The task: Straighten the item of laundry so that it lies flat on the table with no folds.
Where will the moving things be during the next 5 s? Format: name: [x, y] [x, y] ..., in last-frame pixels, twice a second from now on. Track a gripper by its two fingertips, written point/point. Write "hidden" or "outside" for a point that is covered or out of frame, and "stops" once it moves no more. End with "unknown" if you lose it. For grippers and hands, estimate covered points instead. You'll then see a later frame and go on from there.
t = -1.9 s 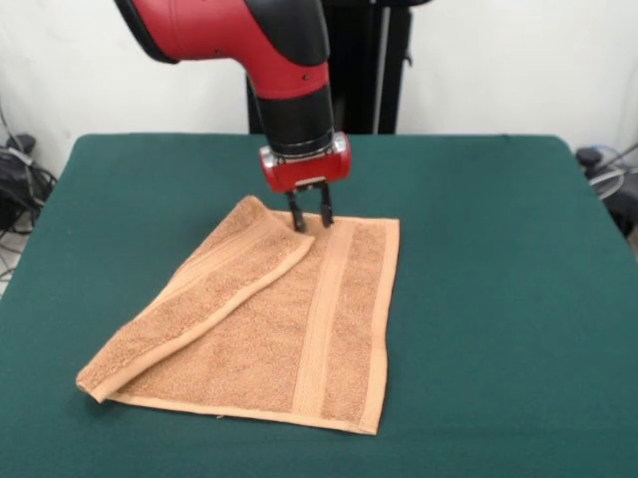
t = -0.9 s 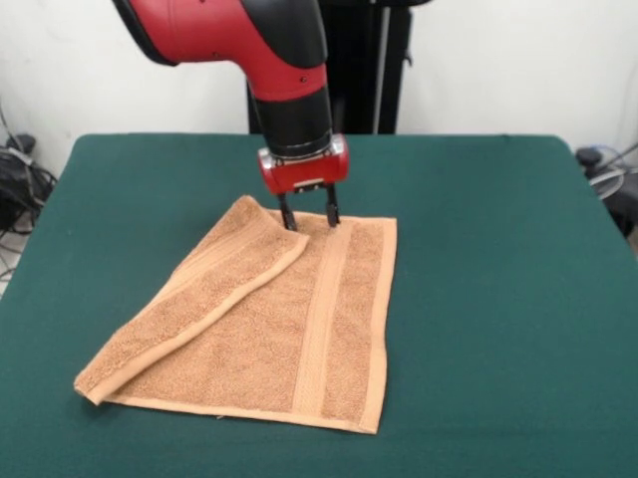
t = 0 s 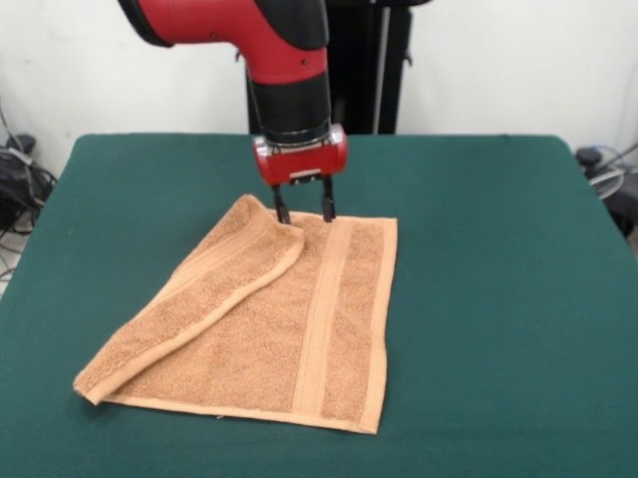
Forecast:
gripper: [325, 218]/[293, 225] [315, 216]/[282, 222] [315, 216]/[282, 222] [305, 211]/[270, 216] [295, 204]/[258, 208] [295, 204]/[259, 208] [316, 213]/[281, 218] [343, 219]/[310, 226] [335, 217]/[303, 224] [320, 218]/[287, 224] [309, 213]/[274, 219]

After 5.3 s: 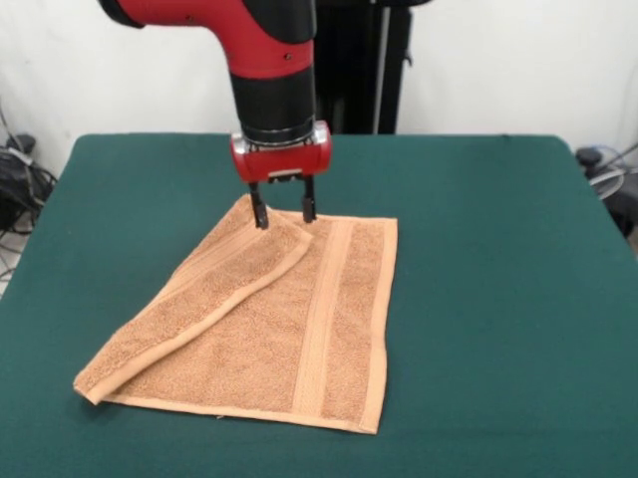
gripper: [307, 220]/[273, 226] [312, 236]/[279, 242] [314, 236]/[281, 242] [316, 237]/[283, 243] [317, 237]/[284, 243] [317, 241]/[284, 248] [318, 247]/[287, 254] [301, 254]/[301, 254] [301, 254]/[301, 254] [317, 249]/[285, 256] [318, 247]/[285, 254]

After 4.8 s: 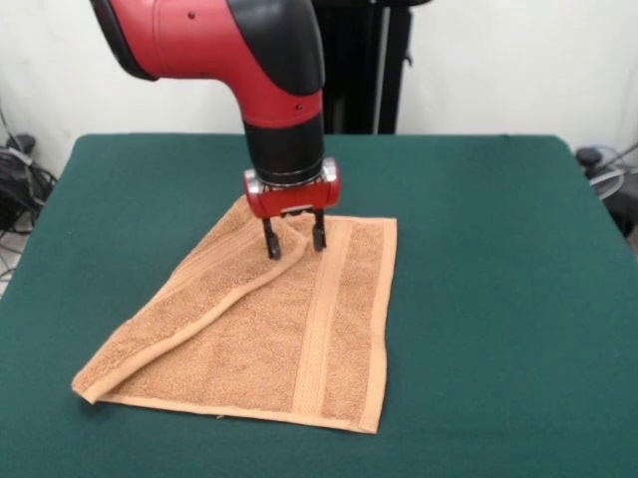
gripper: [317, 249]/[285, 256] [321, 248]/[289, 255] [322, 251]/[290, 259] [312, 254]/[291, 259] [297, 258]/[297, 258] [317, 254]/[290, 261] [318, 253]/[287, 261] [318, 254]/[286, 261] [317, 254]/[286, 262] [288, 261]/[288, 261] [288, 261]/[288, 261]

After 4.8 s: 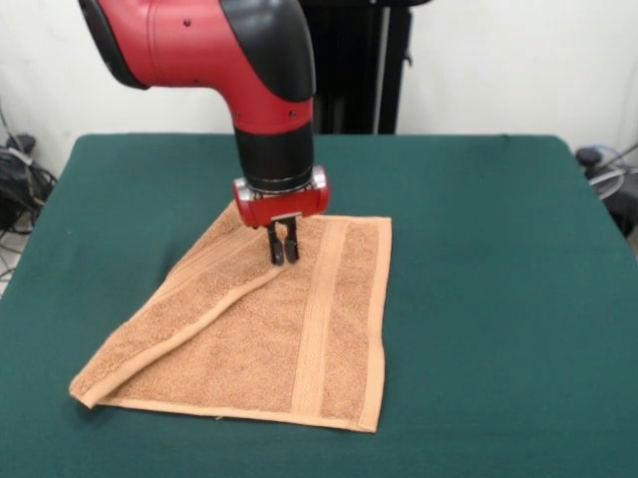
orange towel: [261, 324] [261, 324] [261, 323] [262, 321] [263, 319] [263, 316] [263, 313] stops
gripper: [288, 261]/[288, 261] [289, 261]/[289, 261] [289, 259]/[289, 259] [288, 253]/[288, 253] [289, 243]/[289, 243] [282, 228]/[282, 228] [237, 183]/[237, 183] [214, 176]/[214, 176] [230, 188]/[230, 188] [214, 191]/[214, 191] [191, 194]/[191, 194]

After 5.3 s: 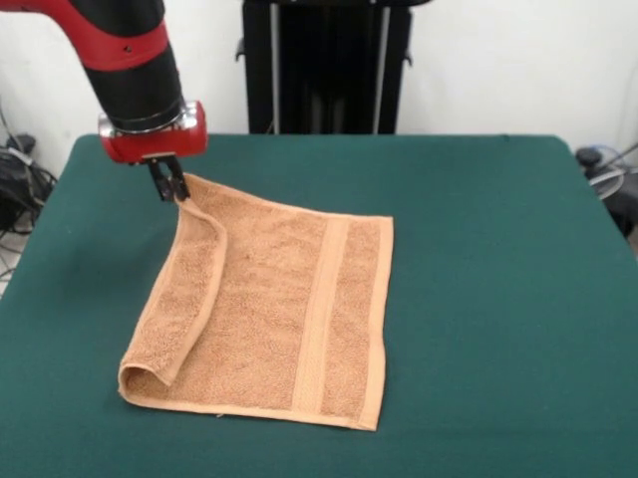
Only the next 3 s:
orange towel: [261, 307] [257, 304] [214, 290] [208, 297] [209, 303] stops
gripper: [180, 199]/[180, 199] [165, 194]/[165, 194] [122, 147]/[122, 147] [129, 124]/[101, 124] [146, 121]/[109, 122] [178, 88]/[140, 87] [192, 46]/[150, 43]

